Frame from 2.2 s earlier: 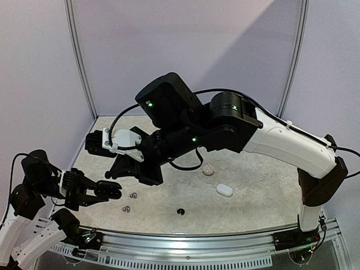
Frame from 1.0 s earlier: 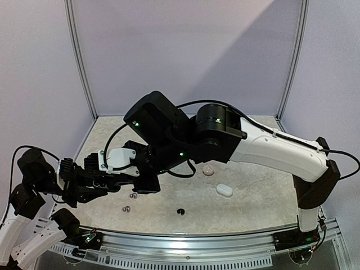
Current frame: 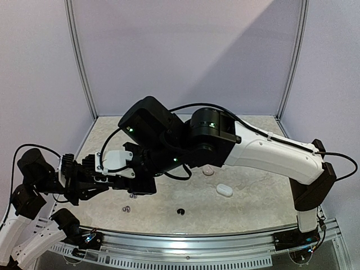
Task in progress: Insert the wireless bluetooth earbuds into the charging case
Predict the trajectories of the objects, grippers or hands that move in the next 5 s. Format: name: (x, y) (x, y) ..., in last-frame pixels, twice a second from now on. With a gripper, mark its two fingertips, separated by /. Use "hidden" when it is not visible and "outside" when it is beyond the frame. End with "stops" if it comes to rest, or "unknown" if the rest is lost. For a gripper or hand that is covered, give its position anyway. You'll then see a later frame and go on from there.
black charging case: (107, 178) (110, 171) (109, 171) (108, 170) (108, 170) (109, 171) (109, 173) (110, 178) (110, 179) stops
black earbud: (181, 211) (181, 211) (181, 211) (181, 211) (181, 211) (180, 214) (173, 201) (129, 130) hidden hidden hidden
robot's left gripper: (108, 179)/(107, 187) (110, 174)/(110, 181) (110, 172)/(109, 179) (109, 173)/(109, 180) (109, 173)/(108, 180) (109, 173)/(109, 180) (109, 174)/(109, 181) (110, 180)/(110, 187) (112, 182)/(112, 189) stops
robot's right gripper: (115, 187)/(114, 176) (134, 139)/(136, 127) (175, 187)/(177, 183) (180, 207)/(183, 203) (178, 212)/(181, 210) (178, 214)/(178, 213) (176, 208)/(177, 208) (117, 128)/(117, 127) (101, 182)/(101, 180) (104, 182)/(104, 181) (105, 184)/(105, 181)

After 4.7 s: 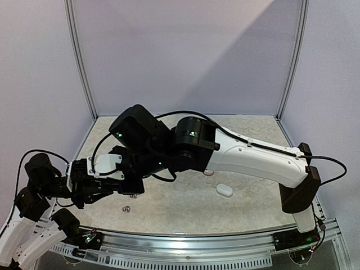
black charging case: (111, 182) (111, 182) (111, 181) (110, 177) (109, 178) (109, 179) (122, 166) (147, 146) (224, 154) (230, 156) (230, 156)
robot's left gripper: (112, 183)/(112, 191) (112, 184)/(112, 191) (112, 183)/(112, 190) (112, 177)/(112, 184) (106, 172)/(107, 180) (108, 174)/(108, 182) (108, 177)/(108, 186) (107, 161)/(111, 192) stops
robot's right gripper: (104, 184)/(104, 182) (105, 185)/(104, 180) (106, 188)/(105, 178) (100, 160)/(101, 155) (108, 167)/(108, 166) (118, 179)/(122, 151) (113, 187)/(113, 175) (137, 159)/(139, 155) (219, 158)/(222, 160) (226, 158)/(230, 160) (227, 146)/(239, 150)

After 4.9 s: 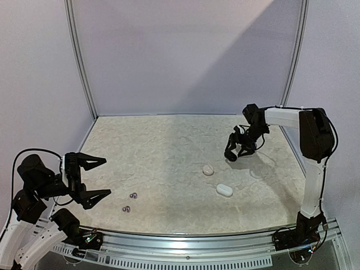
purple charging case: (251, 145) (251, 145) (251, 145) (251, 143) (179, 114) (129, 127) hidden hidden hidden (96, 159) (95, 164)
robot's left gripper: (105, 160)/(110, 191) (105, 160)/(110, 191) (106, 161)/(110, 192) (106, 162)/(110, 193) (103, 150)/(106, 172) (103, 149)/(104, 163) (105, 153)/(106, 157) (105, 154)/(106, 158) (96, 153)/(98, 158) (85, 149)/(89, 152) (89, 154)/(91, 159)
robot's right gripper: (226, 151)/(238, 155) (245, 140)/(262, 133) (247, 146)/(259, 141) (247, 146)/(254, 143) (175, 116)/(183, 104) (118, 155)/(118, 139) (111, 169)/(109, 154) (112, 170)/(109, 153) (107, 177)/(109, 142) (121, 167)/(129, 148) (124, 187)/(130, 168)

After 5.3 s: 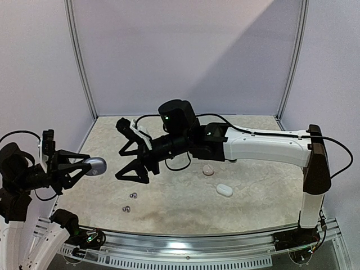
purple charging case: (94, 167) (86, 156) (79, 145) (85, 147) (90, 149) stops
purple clip earbud: (126, 209) (126, 209) (126, 209) hidden hidden hidden (133, 206) (132, 207) stops
robot's left gripper: (89, 157)/(90, 165) (93, 154)/(92, 161) (70, 135)/(73, 140) (81, 140)/(84, 143) (84, 142)/(87, 145) stops
robot's right gripper: (118, 176)/(121, 154) (107, 178)/(111, 155) (117, 173)/(131, 157) (116, 208)/(122, 194) (124, 208)/(127, 201) (143, 211)/(144, 207) (150, 212)/(154, 205) (125, 191)/(133, 178) (130, 196)/(135, 189) (140, 196)/(143, 192) (169, 202)/(172, 197)

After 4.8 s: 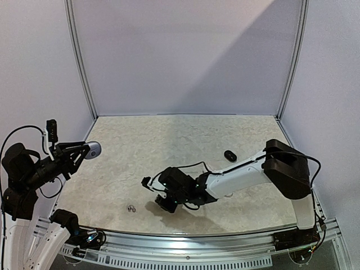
purple charging case: (91, 150) (91, 149) (91, 149) (91, 149) (91, 149) (92, 150) (96, 156) (98, 164) (99, 169) stops
purple clip earbud: (131, 209) (131, 209) hidden hidden hidden hidden hidden (164, 220) stops
robot's left gripper: (85, 143)/(88, 146) (85, 142)/(88, 145) (85, 142)/(88, 145) (85, 142)/(88, 145) (85, 142)/(88, 145) (85, 143)/(88, 146) (91, 148)/(93, 152) (94, 157)/(94, 163) (94, 161)/(93, 169) (96, 157)/(93, 178) (100, 166)/(97, 179)
robot's right gripper: (158, 201)/(160, 196) (169, 204)/(177, 192) (129, 208)/(136, 190) (130, 211)/(133, 202) (133, 211)/(135, 207) (158, 222)/(160, 217) (153, 223)/(159, 200) (115, 173)/(125, 145) (98, 179)/(101, 169) (103, 180)/(105, 173) (100, 172)/(102, 165)

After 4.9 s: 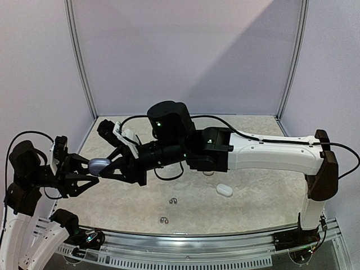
purple charging case: (100, 167) (98, 167) (97, 168) (93, 175) (92, 177) (95, 172) (99, 160) (100, 163) (98, 180) (98, 187) (98, 188)
robot's left gripper: (100, 166)/(97, 180) (101, 168)/(97, 181) (99, 170)/(97, 177) (94, 175)/(94, 184) (91, 184)/(92, 193) (95, 176)/(93, 184) (100, 164)/(97, 171) (102, 165)/(100, 172) (99, 184)/(98, 193) (99, 190)/(98, 199) (99, 191)/(97, 200)
robot's right gripper: (101, 174)/(103, 166) (98, 171)/(100, 163) (98, 174)/(100, 166) (97, 181)/(103, 157) (93, 173)/(99, 155) (91, 163)/(99, 146) (98, 142)/(108, 127) (162, 127)/(169, 124) (169, 179)/(175, 173) (172, 186)/(177, 182) (171, 195)/(175, 191)

